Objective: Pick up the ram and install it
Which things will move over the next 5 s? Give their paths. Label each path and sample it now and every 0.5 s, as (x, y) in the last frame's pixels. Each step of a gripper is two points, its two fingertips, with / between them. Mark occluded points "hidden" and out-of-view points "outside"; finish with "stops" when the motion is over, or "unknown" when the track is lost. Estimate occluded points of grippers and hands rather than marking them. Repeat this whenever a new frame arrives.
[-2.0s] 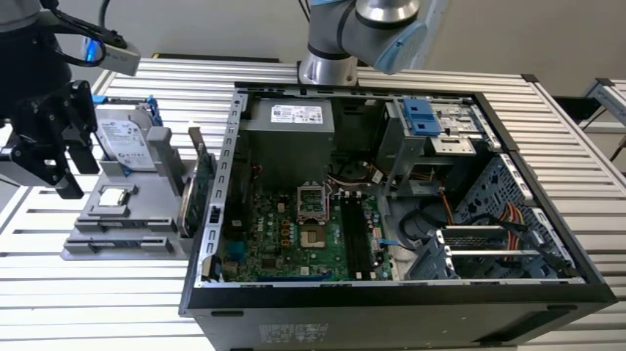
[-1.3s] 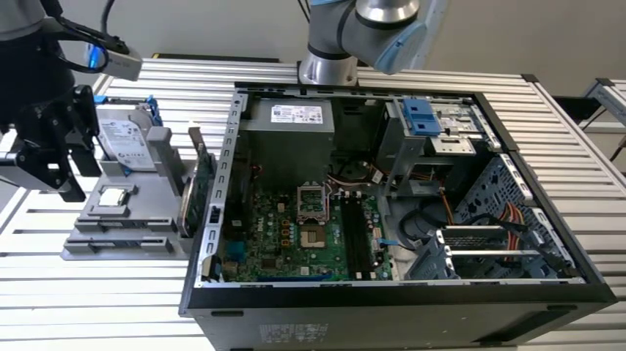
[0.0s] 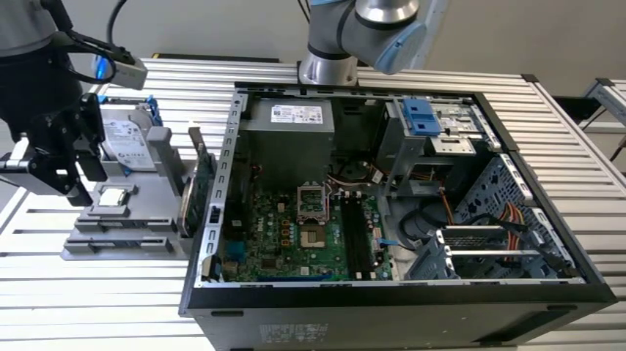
gripper: (102, 161)/(70, 212) (103, 161)/(73, 212) (105, 163)/(75, 213) (107, 165)/(78, 215) (108, 168)/(80, 218) (109, 170)/(82, 219) (110, 171)/(83, 221) (111, 173)/(84, 222) (112, 175)/(86, 224) stops

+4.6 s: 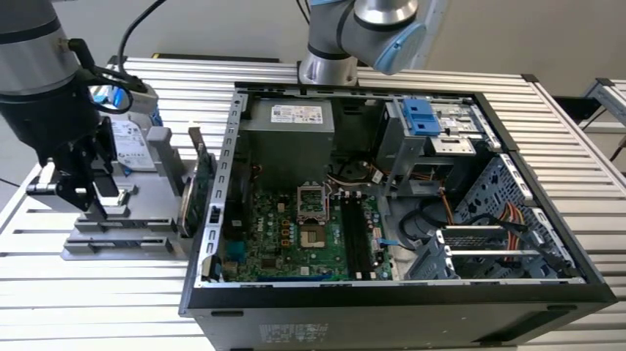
gripper: (113, 177)/(88, 227) (114, 179)/(89, 228) (115, 181)/(90, 230) (116, 183)/(92, 232) (117, 185)/(93, 234) (117, 186)/(94, 235) (118, 188)/(95, 237) (118, 190)/(97, 238) (119, 191)/(98, 240) stops

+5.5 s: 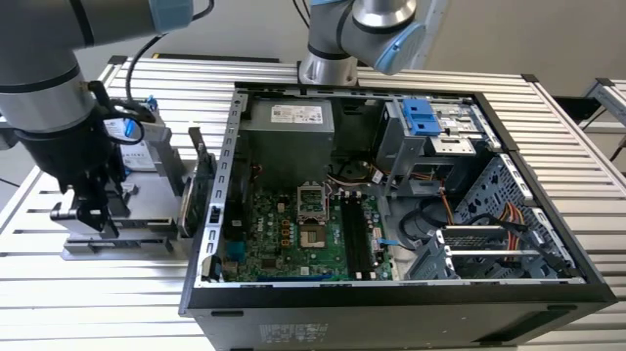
gripper: (122, 197)/(102, 245) (123, 200)/(104, 248) (124, 202)/(105, 250) (124, 204)/(105, 253) (124, 207)/(105, 256) (125, 209)/(106, 258) (126, 211)/(108, 260) (127, 213)/(109, 261) stops

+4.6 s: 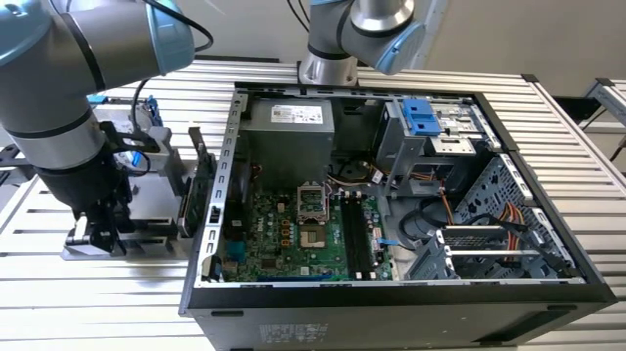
gripper: (128, 216)/(111, 264) (129, 217)/(111, 265) (128, 219)/(111, 267) (128, 219)/(111, 267) (128, 219)/(111, 267) (129, 218)/(111, 267) (129, 217)/(112, 266) (129, 218)/(112, 267) (128, 218)/(112, 267) (124, 246)/(124, 246) (124, 246)/(124, 246)

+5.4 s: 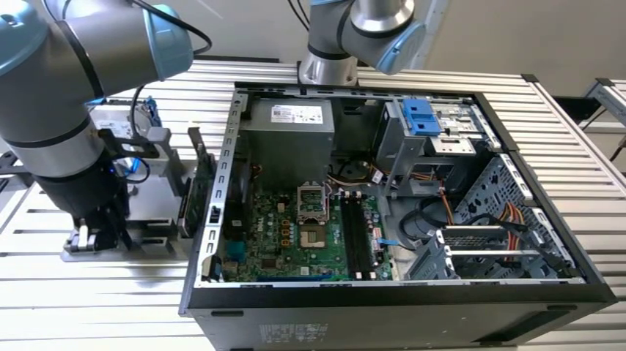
RAM stick: (117, 244) (117, 243) (116, 243) (115, 242) (114, 241) (113, 240) (113, 239) (112, 237) (110, 234) (108, 232) (106, 229)
gripper: (123, 247)/(123, 247) (123, 247)/(123, 247) (123, 247)/(123, 247) (122, 245)/(122, 245) (121, 244)/(121, 244) (120, 242)/(120, 242) (119, 242)/(119, 242) (119, 240)/(119, 240) (118, 237)/(118, 237) (116, 235)/(116, 235) (114, 231)/(114, 231)

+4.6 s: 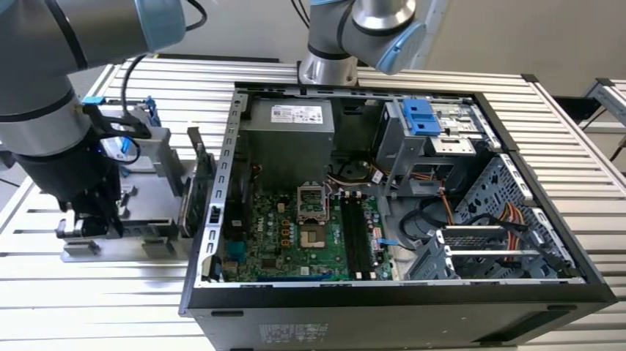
RAM stick: (108, 231) (106, 228) (104, 225) (102, 222) (100, 218) (98, 215) (96, 212) (94, 208) (92, 204) (89, 200) (86, 196)
gripper: (116, 234)/(116, 234) (113, 231)/(113, 231) (111, 228)/(111, 228) (108, 224)/(108, 224) (106, 221)/(106, 221) (105, 217)/(105, 217) (104, 214)/(104, 214) (102, 210)/(102, 210) (100, 206)/(100, 206) (96, 202)/(96, 202) (93, 198)/(93, 198)

